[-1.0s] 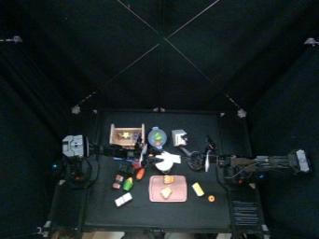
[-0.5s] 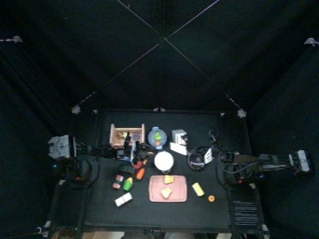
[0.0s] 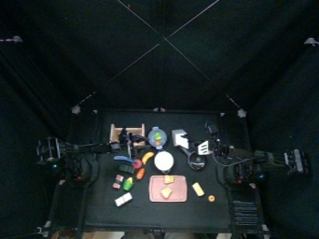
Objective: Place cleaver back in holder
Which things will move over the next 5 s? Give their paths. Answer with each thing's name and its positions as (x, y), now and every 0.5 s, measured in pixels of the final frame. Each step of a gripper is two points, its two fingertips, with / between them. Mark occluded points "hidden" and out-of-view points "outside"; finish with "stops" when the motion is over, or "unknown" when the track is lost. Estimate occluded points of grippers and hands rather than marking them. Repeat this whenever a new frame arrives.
white toy cleaver: (185, 144) (184, 142) (184, 141) (183, 140) (183, 140) (183, 139) (183, 139) (183, 139) (183, 139) stops
left gripper: (149, 139)/(148, 138) (142, 140)/(142, 139) (140, 141)/(140, 139) stops
right gripper: (190, 146)/(191, 143) (188, 144)/(189, 142) (187, 143)/(188, 140) (186, 142)/(187, 140) (185, 141)/(186, 139) (185, 141)/(186, 138) (185, 141)/(186, 138) (185, 141)/(186, 138) (185, 140)/(186, 138) stops

